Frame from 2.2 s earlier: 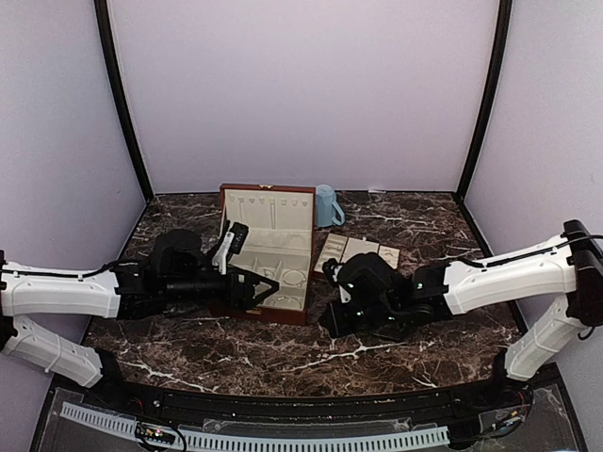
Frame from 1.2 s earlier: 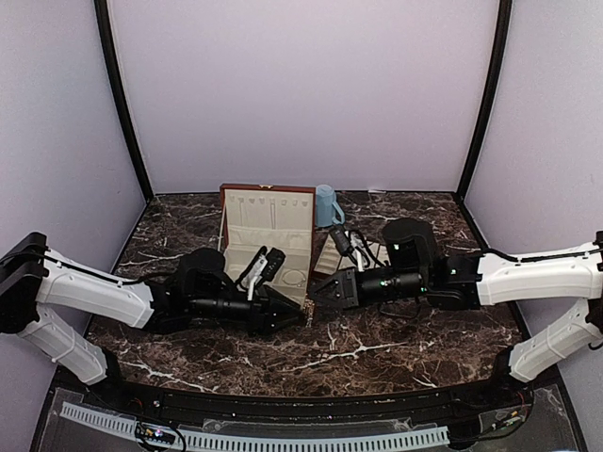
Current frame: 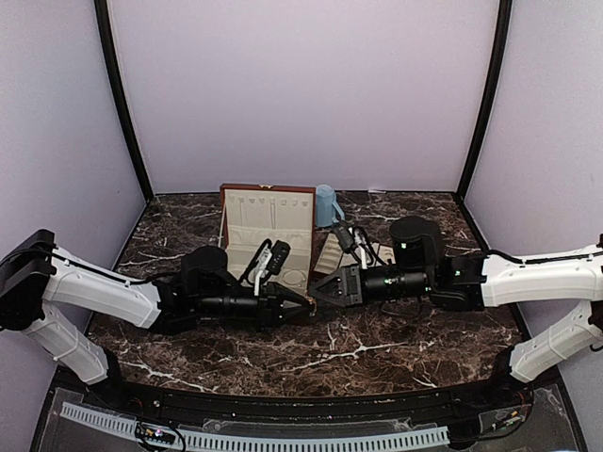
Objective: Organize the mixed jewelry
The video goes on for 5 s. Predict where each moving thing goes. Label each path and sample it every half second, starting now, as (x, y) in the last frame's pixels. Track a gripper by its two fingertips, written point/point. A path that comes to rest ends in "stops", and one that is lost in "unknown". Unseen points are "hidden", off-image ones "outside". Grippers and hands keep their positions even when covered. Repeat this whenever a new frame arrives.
thin gold chain necklace: (312, 305) (313, 306) (309, 309) (306, 312) (303, 312) (303, 313) (303, 316) (300, 313) (299, 312) (297, 324) (299, 349)
robot's left gripper: (312, 305)/(313, 307) (310, 298)/(310, 299) (303, 293)/(304, 294) (304, 296)/(305, 297) (299, 304)/(300, 304) (299, 304)/(300, 304) (298, 306)/(300, 307) (299, 304)/(300, 304) (290, 303)/(291, 304) (282, 311)/(287, 314) (255, 321)/(264, 327)
robot's right gripper: (309, 291)/(310, 291) (311, 292)/(312, 292) (316, 297)/(322, 297) (318, 303)/(325, 302) (304, 314)/(310, 311) (301, 312)/(307, 310) (300, 315)/(305, 313) (295, 311)/(297, 310) (304, 311)/(304, 311) (304, 322)/(305, 322) (292, 350)/(293, 350)

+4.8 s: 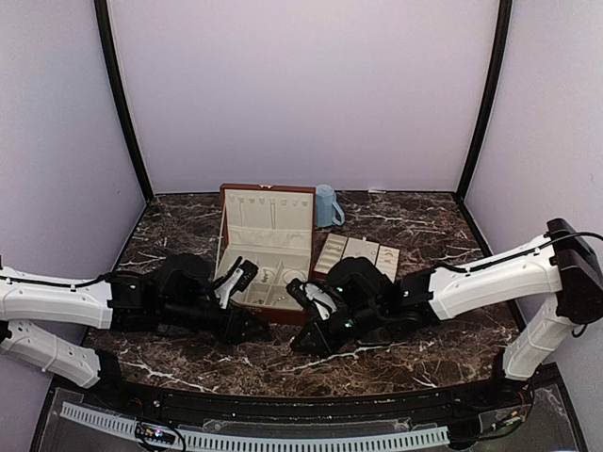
thin gold chain necklace: (292, 346) (314, 356) (330, 359) (333, 358) (333, 358) (333, 358) (330, 358) (321, 359) (316, 359) stops
robot's left gripper: (260, 323)/(268, 329) (257, 328)/(267, 335) (293, 344)/(303, 353) (315, 351)/(323, 361) (319, 351)/(325, 358) (317, 351)/(323, 358) (320, 353)/(320, 354) (299, 342)/(300, 342) (294, 338)/(294, 339) (283, 341)/(289, 345) (283, 338)/(290, 342)
robot's right gripper: (293, 347)/(294, 347) (314, 356)/(315, 355) (340, 357)/(343, 356) (353, 348)/(363, 347) (351, 342)/(361, 341) (349, 339)/(360, 339) (351, 334)/(362, 334) (343, 342)/(354, 341) (316, 340)/(324, 338) (321, 346)/(328, 343) (320, 354)/(327, 349)

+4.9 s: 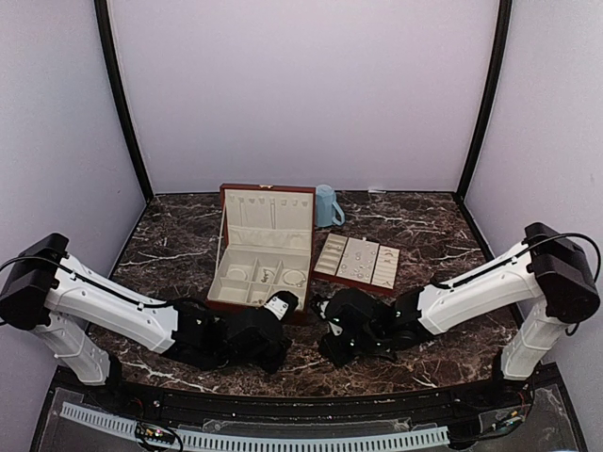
thin gold chain necklace: (312, 359) (310, 358) (312, 356) (322, 350) (326, 343) stops
robot's left gripper: (284, 339)/(290, 343) (283, 336)/(290, 340) (280, 321)/(288, 325) (285, 316)/(297, 323) (302, 324)/(312, 335) (312, 320)/(321, 332) (313, 321)/(321, 333) (314, 319)/(322, 330) (317, 317)/(325, 327) stops
robot's right gripper: (320, 351)/(326, 347) (317, 353)/(320, 350) (322, 342)/(323, 342) (328, 328)/(329, 327) (327, 321)/(328, 321) stops

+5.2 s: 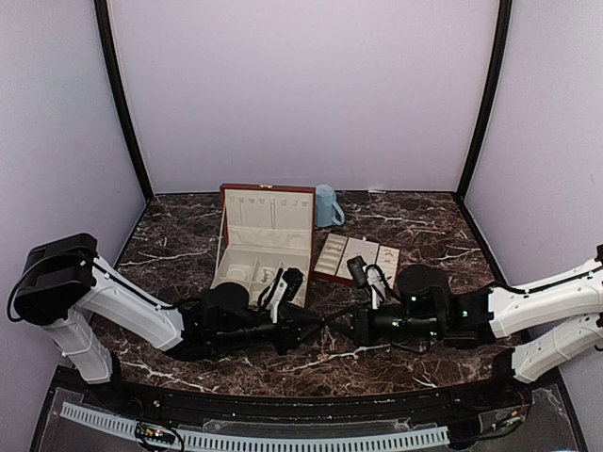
thin gold chain necklace: (325, 339) (326, 339) (328, 340) (326, 334) (320, 326) (315, 321) (309, 321) (308, 321) (301, 312) (285, 273) (272, 245)
robot's left gripper: (319, 316)/(324, 323) (322, 321)/(327, 328) (329, 324)/(332, 330) (324, 312)/(325, 314) (318, 298)/(319, 299) (312, 298)/(314, 299) (309, 299)/(311, 300) (308, 297)/(309, 298) (302, 287)/(303, 288) (281, 250)/(283, 251) (263, 220)/(265, 220)
robot's right gripper: (326, 320)/(326, 320) (326, 320)/(326, 320) (327, 321)/(328, 321) (330, 317)/(330, 316) (325, 312)/(334, 308) (325, 304)/(335, 299) (314, 306)/(321, 302) (307, 310)/(314, 306) (301, 295)/(302, 294) (292, 245)/(293, 245) (274, 214)/(275, 213)

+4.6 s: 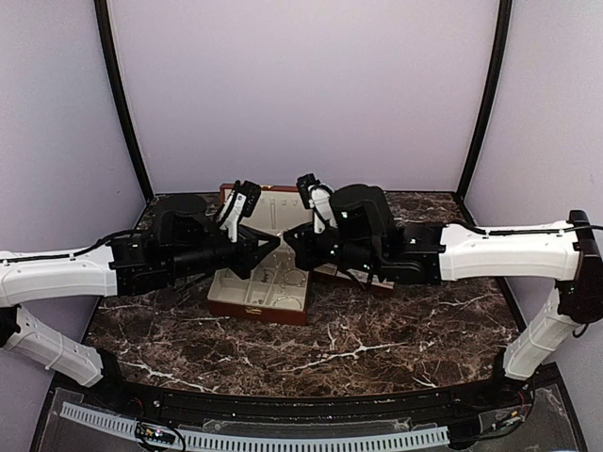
thin gold chain necklace: (280, 260) (269, 239) (290, 218) (288, 214) (285, 211) (285, 209) (285, 211) (285, 218) stops
robot's left gripper: (276, 239)/(277, 240) (262, 215)/(265, 217) (248, 211)/(264, 219) (211, 230)/(229, 231) (204, 258)/(223, 256) (206, 273)/(223, 272) (208, 278)/(223, 277) (210, 278)/(223, 278) (219, 235)/(232, 244) (249, 229)/(262, 249) (259, 220)/(270, 240)
robot's right gripper: (287, 235)/(287, 235) (272, 207)/(272, 206) (282, 178)/(283, 177) (285, 176)/(286, 175) (285, 166)/(286, 166) (286, 165)/(287, 165) (285, 159)/(286, 159) (287, 178)/(287, 178) stops

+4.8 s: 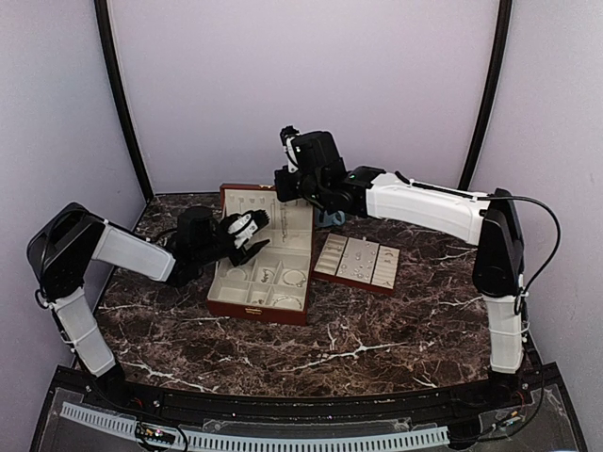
robot's left gripper: (257, 221)/(268, 242) (259, 228)/(268, 244) (260, 230)/(266, 240) (259, 227)/(268, 243) (268, 221)/(276, 237) (269, 230)/(275, 242) (272, 235)/(274, 239) (272, 239)/(273, 240) stops
robot's right gripper: (283, 176)/(284, 175) (282, 176)/(283, 176) (282, 173)/(283, 173) (283, 170)/(283, 170) (283, 169)/(284, 169) (283, 169)/(284, 168) (284, 168)/(285, 168) (284, 166)/(285, 165) (286, 172)/(286, 172) (285, 181)/(286, 180) (280, 187)/(281, 187)

